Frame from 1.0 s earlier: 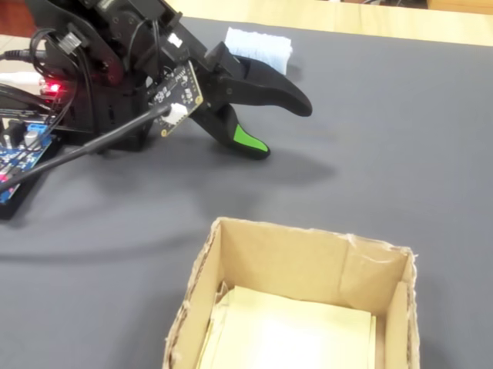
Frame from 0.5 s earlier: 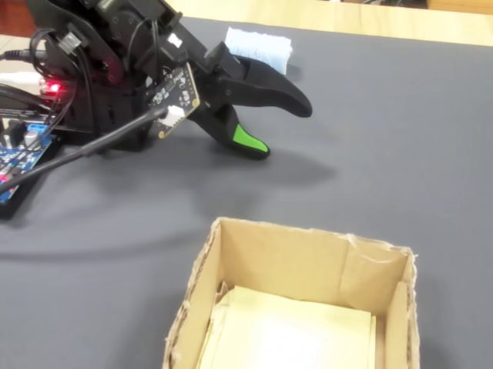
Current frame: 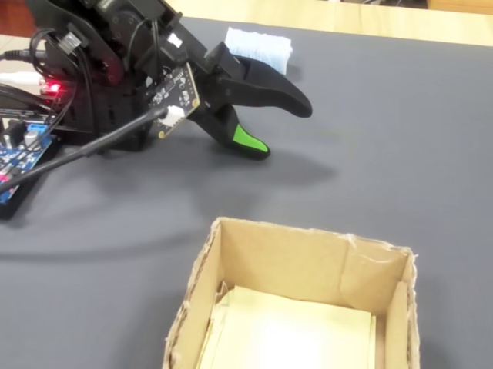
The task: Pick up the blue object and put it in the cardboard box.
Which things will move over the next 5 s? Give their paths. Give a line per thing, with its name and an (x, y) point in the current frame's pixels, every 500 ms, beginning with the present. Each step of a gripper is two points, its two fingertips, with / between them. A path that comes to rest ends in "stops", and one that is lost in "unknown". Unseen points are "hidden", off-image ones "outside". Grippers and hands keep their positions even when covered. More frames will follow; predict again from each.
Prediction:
light blue yarn roll: (258, 52) (258, 52) (258, 52) (258, 52) (258, 52) (258, 52) (258, 53) (259, 55) (283, 42) (368, 18) (414, 22)
gripper: (303, 127)/(273, 151) (303, 130)/(272, 153) (302, 131)/(272, 153) (306, 119)/(269, 137) (320, 32)/(293, 67) (289, 12)/(280, 43) (277, 31)/(270, 56) (281, 52)/(276, 67) (315, 28)/(307, 44) outside/(403, 2) (464, 25)/(436, 47)

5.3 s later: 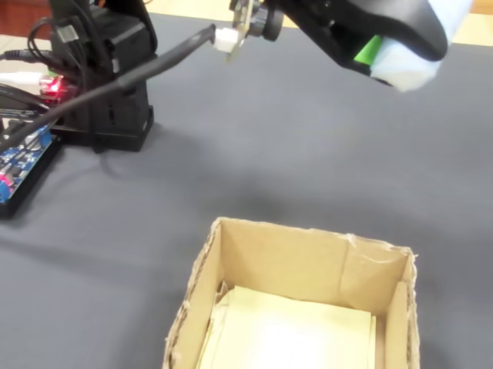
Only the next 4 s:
light blue yarn roll: (424, 34) (367, 155) (309, 280) (270, 365) stops
gripper: (456, 49)/(434, 67) (361, 209)/(355, 209) (291, 318)/(287, 297) (320, 283)/(303, 273) (452, 31)/(406, 94) outside/(383, 32) (343, 44)/(322, 92) (308, 112)/(279, 141) (304, 121)/(274, 147)

